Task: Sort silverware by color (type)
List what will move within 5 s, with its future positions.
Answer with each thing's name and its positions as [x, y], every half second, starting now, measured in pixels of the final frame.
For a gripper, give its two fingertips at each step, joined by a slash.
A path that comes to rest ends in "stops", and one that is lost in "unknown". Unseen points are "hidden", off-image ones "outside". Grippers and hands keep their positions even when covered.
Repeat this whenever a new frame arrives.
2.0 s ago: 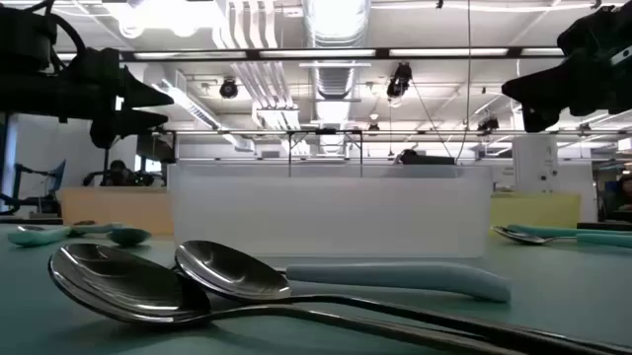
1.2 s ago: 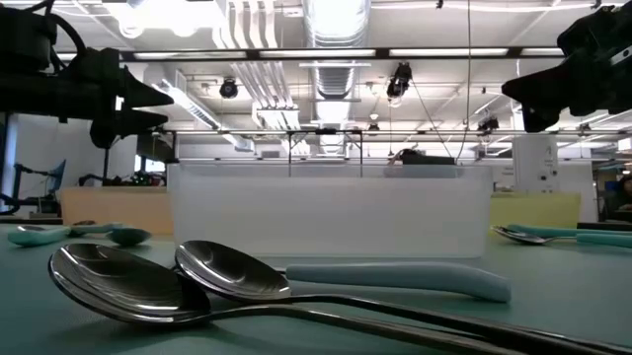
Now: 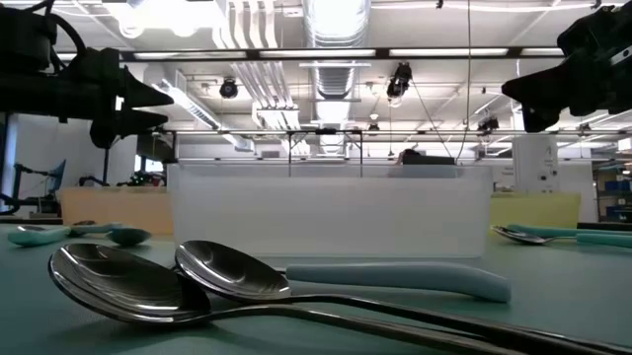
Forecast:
robot's right gripper: [503, 112]/[501, 113] [503, 112]/[501, 113] [503, 112]/[501, 113] [503, 111]/[501, 113] [489, 115]/[489, 116] [489, 110]/[488, 112] [486, 119]/[486, 121] [486, 134]/[487, 136] [539, 172]/[543, 177] [571, 208]/[579, 210] [587, 239]/[593, 237]

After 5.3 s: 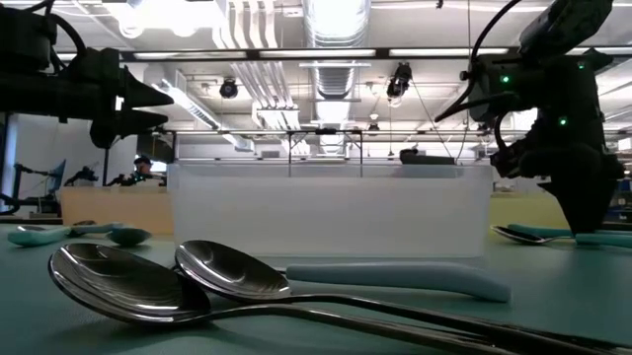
teal-handled spoon: [561, 233] [546, 185] [482, 147] hidden hidden hidden hidden hidden hidden hidden hidden
teal-handled spoon: [569, 235] [569, 235] [569, 235] [569, 235] [569, 235] [569, 235] [569, 235] [569, 235] [518, 189] [477, 159] hidden
robot's right gripper: [594, 253]/[597, 252] [529, 181]/[531, 182] [469, 148]/[471, 147] [483, 185]/[489, 181] [518, 163]/[525, 164] [561, 204]/[564, 200] [572, 236]/[572, 232] [571, 244]/[571, 243] [481, 152]/[481, 152] [469, 155]/[469, 155] [466, 173]/[467, 172]

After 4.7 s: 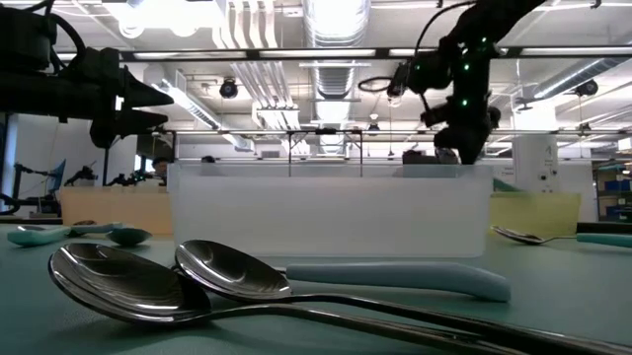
robot's left gripper: [168, 119]/[173, 103] [168, 119]/[173, 103] [168, 115]/[173, 98] [146, 120]/[160, 104] [146, 131]/[160, 113] [143, 124]/[157, 106] [172, 131]/[182, 110] [210, 140]/[224, 127] [263, 169]/[273, 159] [292, 188]/[302, 180] [305, 209]/[315, 206]
robot's right gripper: [469, 170]/[469, 170] [461, 170]/[464, 167] [451, 159]/[457, 158] [434, 151]/[439, 149] [429, 153]/[435, 152] [434, 158]/[439, 157] [433, 158]/[439, 157] [433, 158]/[439, 157] [434, 159]/[440, 157] [438, 164]/[443, 162] [444, 170]/[449, 168]

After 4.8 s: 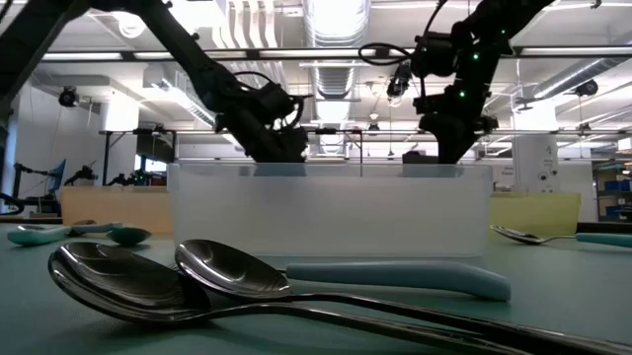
robot's left gripper: [303, 202]/[313, 199] [306, 221]/[316, 219] [294, 228]/[304, 233] [304, 231]/[305, 231] [310, 189]/[310, 189] [230, 179]/[230, 179] [219, 176]/[224, 176] [275, 200]/[281, 197] [283, 211]/[288, 210] [277, 215]/[282, 215] [281, 236]/[286, 237]

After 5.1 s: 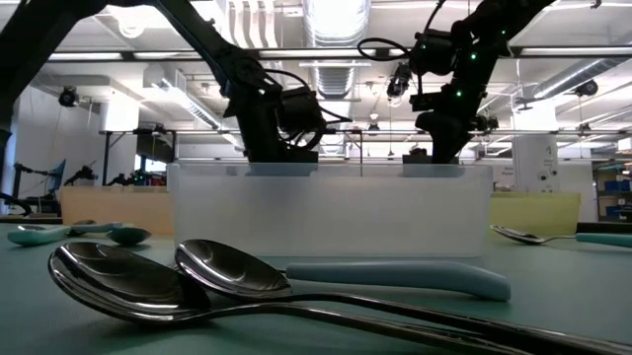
grey-blue-handled spoon: [73, 229] [73, 229] [73, 229] [70, 229] [56, 228] [41, 228] [41, 228] [41, 228] [41, 229] [41, 231] [54, 212]
mint-handled spoon: [47, 235] [47, 235] [47, 235] [46, 235] [40, 236] [35, 237] [35, 237] [35, 237] [29, 237] [18, 238] [4, 232]
orange plastic bin: [136, 211] [136, 211] [136, 211] [135, 211] [127, 210] [118, 210] [143, 211] stops
robot's left gripper: [283, 235]/[287, 237] [301, 211]/[301, 211] [248, 166]/[248, 166] [176, 184]/[178, 185] [144, 191]/[145, 189] [143, 193]/[144, 196] [160, 161]/[162, 162] [93, 179]/[86, 178] [85, 203]/[79, 204] [76, 237]/[71, 240] [90, 230]/[89, 231]

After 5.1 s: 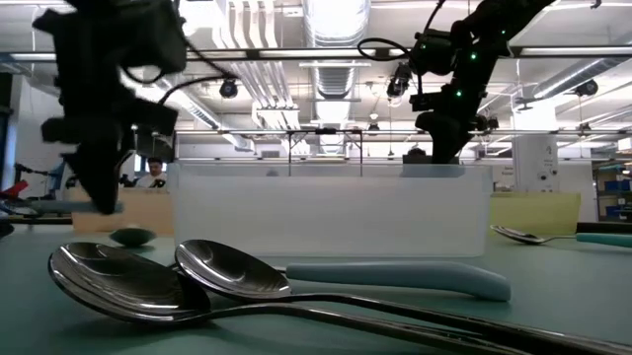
grey-blue-handled spoon: [57, 207] [215, 95] [290, 132] [325, 193] [338, 244] stops
teal-handled spoon: [132, 236] [132, 236] [132, 236] [132, 236] [132, 236] [132, 236] [132, 236] [129, 236] [142, 202] [158, 160] [231, 104]
robot's left gripper: [109, 213]/[108, 213] [274, 72]/[275, 70] [339, 107]/[340, 104] [304, 120]/[305, 119] [308, 128]/[307, 126] [195, 148]/[198, 143] [132, 203]/[145, 198] [127, 232]/[145, 229] [125, 231]/[129, 231] [180, 161]/[183, 160] [250, 100]/[252, 98]
robot's right gripper: [436, 167]/[441, 166] [436, 167]/[441, 166] [436, 167]/[441, 166] [436, 167]/[441, 166] [436, 167]/[441, 166] [436, 167]/[441, 166] [436, 167]/[441, 166] [436, 167]/[441, 165] [436, 167]/[441, 165] [436, 167]/[441, 165] [420, 161]/[425, 159]

